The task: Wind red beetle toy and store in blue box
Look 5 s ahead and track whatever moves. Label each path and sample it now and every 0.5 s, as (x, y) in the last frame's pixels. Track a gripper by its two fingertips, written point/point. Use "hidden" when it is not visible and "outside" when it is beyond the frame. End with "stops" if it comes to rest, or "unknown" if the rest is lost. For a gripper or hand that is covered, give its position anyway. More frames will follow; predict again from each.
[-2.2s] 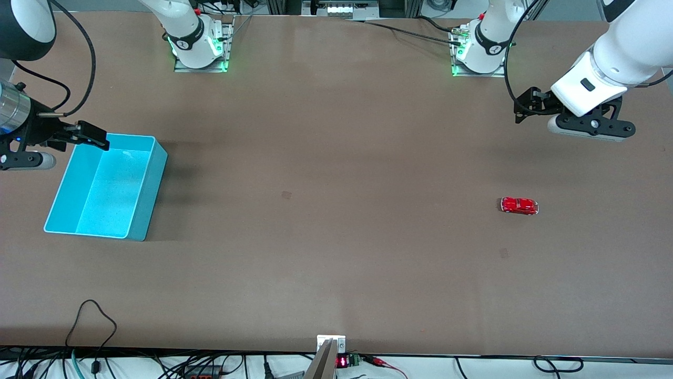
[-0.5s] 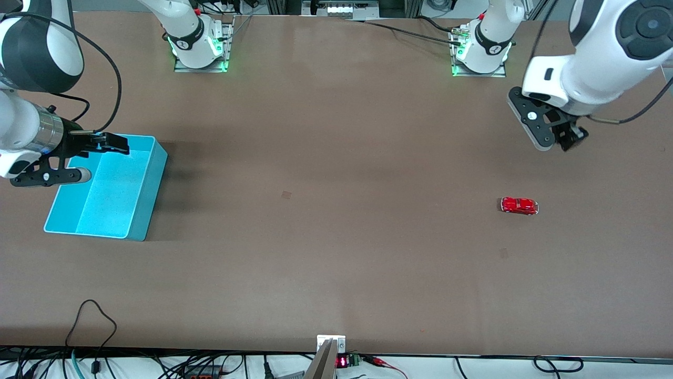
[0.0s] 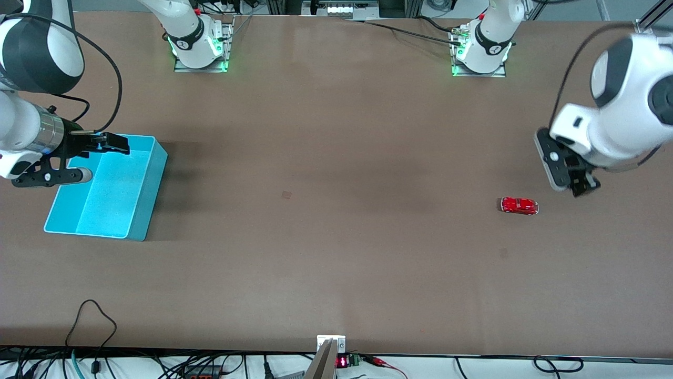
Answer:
red beetle toy car: (518, 206) (518, 206) (518, 206) (519, 207) (519, 207) (522, 206) (543, 203) (563, 197) (568, 196) (543, 195) (517, 193)
robot's left gripper: (550, 153)/(564, 187) (525, 185)/(534, 214) (519, 195)/(525, 221) (514, 196)/(518, 215) (515, 200)/(518, 211) (517, 199)/(520, 211) (540, 196)/(542, 208) (561, 191)/(564, 203) (564, 190)/(567, 202) (566, 191)/(568, 202) (572, 184)/(576, 211)
robot's right gripper: (89, 154)/(126, 151) (90, 152)/(126, 150) (91, 148)/(126, 148) (90, 152)/(126, 152) (95, 152)/(130, 152) (110, 156)/(143, 156) (128, 158)/(158, 156) (142, 172)/(172, 168) (146, 176)/(175, 173) stops

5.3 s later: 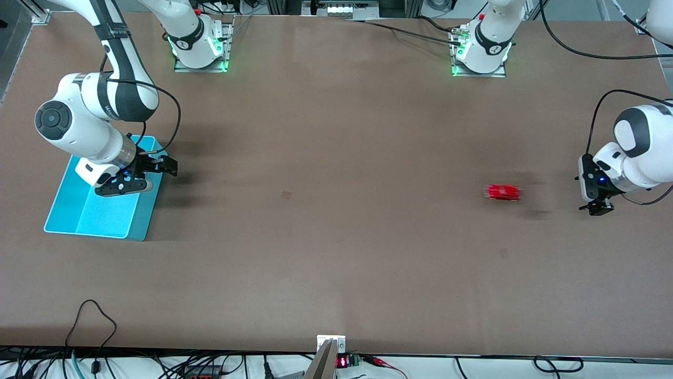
red beetle toy car: (503, 193) (414, 185) (326, 177) (255, 171) (236, 169) (234, 168) (234, 168) (234, 168) (234, 168) (235, 168) (236, 174)
robot's left gripper: (578, 180)/(582, 208) (580, 171)/(585, 200) (581, 163)/(589, 194) (575, 150)/(586, 182) (559, 130)/(573, 163) (546, 118)/(570, 148) (523, 111)/(554, 135) (504, 113)/(538, 131) (517, 135)/(555, 144) (529, 135)/(569, 142) (534, 126)/(575, 132)
robot's right gripper: (144, 177)/(173, 173) (144, 177)/(173, 173) (144, 177)/(174, 173) (144, 179)/(173, 171) (154, 170)/(181, 156) (176, 169)/(199, 150) (229, 165)/(244, 143) (227, 169)/(239, 146) (228, 175)/(239, 152) (234, 174)/(241, 158) (234, 178)/(240, 168)

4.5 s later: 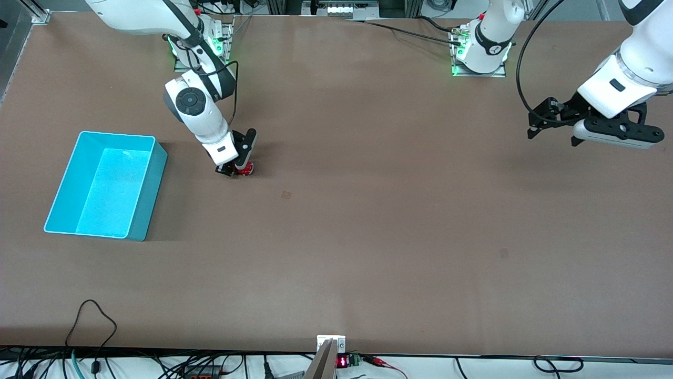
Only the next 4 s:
red beetle toy car: (236, 168) (236, 175) (188, 175) (121, 171) (105, 175) (117, 178) stops
robot's left gripper: (530, 135)/(570, 142) (534, 125)/(575, 131) stops
robot's right gripper: (234, 174)/(241, 159) (233, 180)/(240, 169) (186, 178)/(200, 173) (101, 169)/(116, 170) (101, 176)/(114, 178) (104, 178)/(122, 181) (68, 171)/(101, 175) (22, 124)/(65, 125) (19, 108)/(65, 108)

